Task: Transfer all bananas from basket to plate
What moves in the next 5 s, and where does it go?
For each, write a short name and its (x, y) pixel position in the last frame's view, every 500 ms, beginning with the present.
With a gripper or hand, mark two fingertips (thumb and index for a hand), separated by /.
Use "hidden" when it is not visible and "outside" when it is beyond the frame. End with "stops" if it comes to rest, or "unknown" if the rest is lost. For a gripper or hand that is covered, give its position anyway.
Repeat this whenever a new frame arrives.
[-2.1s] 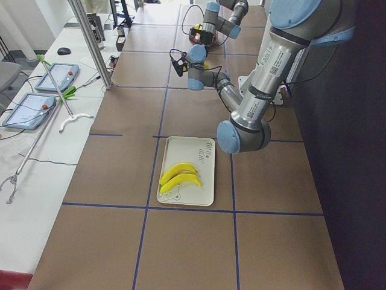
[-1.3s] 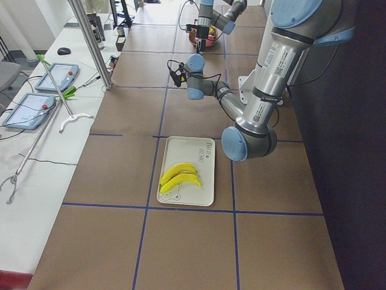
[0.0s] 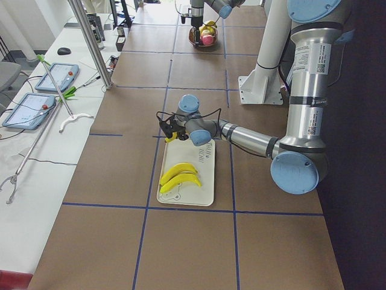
yellow banana: (180, 134) (181, 145) (182, 156) stops
robot's left gripper: (178, 137)/(175, 133) (178, 154)/(174, 150) (176, 161)/(173, 157) (178, 156)/(170, 143) (178, 139)/(171, 125) (182, 129)/(176, 114) (186, 123)/(181, 108) (193, 126)/(190, 111) (197, 126)/(195, 112) (198, 123)/(196, 109) (198, 122)/(196, 109)
robot's right gripper: (197, 47)/(196, 42) (198, 46)/(196, 41) (198, 46)/(197, 41) (198, 46)/(197, 41) (199, 46)/(197, 41) (201, 43)/(199, 37) (203, 35)/(200, 29) (202, 24)/(198, 18) (205, 18)/(199, 14) (207, 21)/(201, 17) (208, 25)/(204, 21)

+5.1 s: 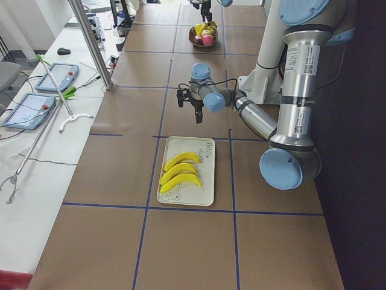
yellow banana: (208, 25) (208, 25) (202, 24) (196, 23) (190, 22) (187, 34) (185, 42) hidden hidden hidden (203, 64)
robot's left gripper: (198, 122)/(196, 109) (198, 123)/(196, 109) (198, 123)/(196, 109) (197, 122)/(196, 108) (197, 113)/(196, 99) (197, 105)/(195, 92) (197, 96)/(194, 82) (198, 83)/(192, 69) (197, 72)/(190, 59) (198, 72)/(190, 58) (202, 72)/(194, 59)
robot's right gripper: (209, 26)/(205, 22) (212, 28)/(208, 25) (211, 28)/(209, 26) (206, 23)/(204, 22) (196, 24)/(194, 22) (191, 35)/(190, 34) (194, 49)/(193, 49) (197, 55)/(196, 56) (204, 61)/(203, 62) (210, 65)/(209, 66) (211, 66)/(209, 67)

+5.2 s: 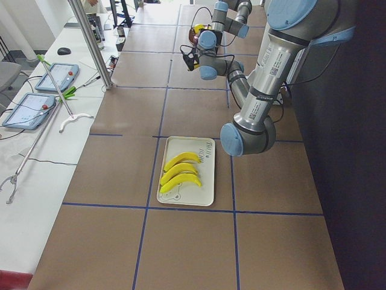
yellow banana: (203, 64) (202, 65) (200, 66) (198, 75) (193, 94) (188, 112) (186, 131) (183, 147) (182, 151) stops
person's hand: (91, 4)/(93, 6) (72, 9)/(75, 11) (53, 12)/(56, 15) (42, 15)/(46, 18) (43, 17)/(47, 20) (43, 20)/(47, 23) (45, 21)/(49, 24) (47, 22)/(50, 24) (45, 21)/(49, 23) (42, 16)/(46, 19) (37, 16)/(41, 19)
robot's left gripper: (202, 72)/(195, 59) (202, 71)/(195, 59) (200, 68)/(197, 63) (198, 69)/(196, 65) (190, 87)/(187, 82) (185, 115)/(182, 111) (181, 139)/(177, 135) (178, 152)/(174, 149) (176, 156)/(166, 145) (178, 168)/(172, 151) (178, 188)/(182, 170)
robot's right gripper: (211, 66)/(209, 67) (211, 66)/(209, 67) (212, 64)/(209, 66) (212, 62)/(208, 64) (203, 59)/(201, 59) (200, 53)/(199, 50) (201, 46)/(200, 40) (201, 39)/(198, 34) (200, 35)/(197, 29) (197, 25)/(194, 20) (196, 13)/(191, 8)

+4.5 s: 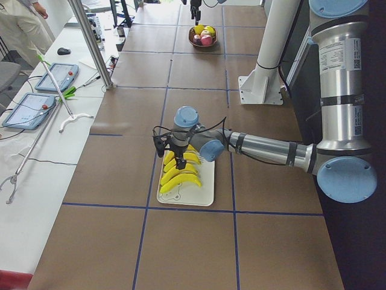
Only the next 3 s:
person's hand: (42, 16)/(46, 19) (37, 16)/(41, 19) (39, 14)/(43, 16) (43, 10)/(46, 13) (46, 7)/(49, 10) (48, 10)/(51, 13) (49, 14)/(52, 17)
robot's left gripper: (178, 168)/(172, 151) (178, 189)/(182, 170) (183, 199)/(189, 179) (185, 205)/(190, 184) (182, 202)/(188, 181) stops
robot's right gripper: (197, 25)/(193, 19) (196, 13)/(191, 8) (197, 4)/outside outside stops

